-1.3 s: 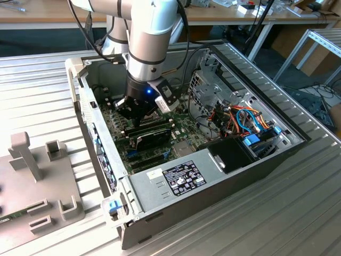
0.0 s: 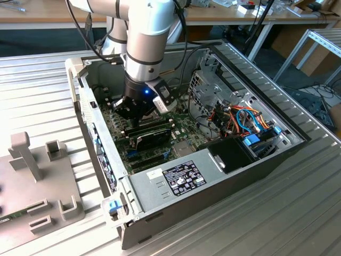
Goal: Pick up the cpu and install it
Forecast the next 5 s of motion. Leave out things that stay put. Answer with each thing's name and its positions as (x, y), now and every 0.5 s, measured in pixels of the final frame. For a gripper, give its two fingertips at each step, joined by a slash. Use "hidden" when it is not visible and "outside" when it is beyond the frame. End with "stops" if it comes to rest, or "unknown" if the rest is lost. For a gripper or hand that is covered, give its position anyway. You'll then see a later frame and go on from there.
gripper: (136, 124)/(135, 124) (135, 124)/(135, 124) (135, 124)/(135, 124) (135, 124)/(135, 124) (136, 125)/(135, 125) (136, 125)/(135, 125) (136, 123)/(136, 123) (136, 120)/(136, 120) (137, 116)/(137, 116) (137, 113)/(137, 113) (138, 113)/(137, 113)

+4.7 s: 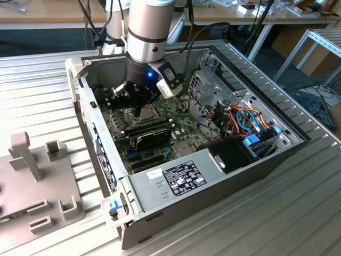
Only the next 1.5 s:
gripper: (137, 113)/(137, 113) (139, 113)/(139, 113) (147, 111)/(146, 111) (152, 109)/(151, 109)

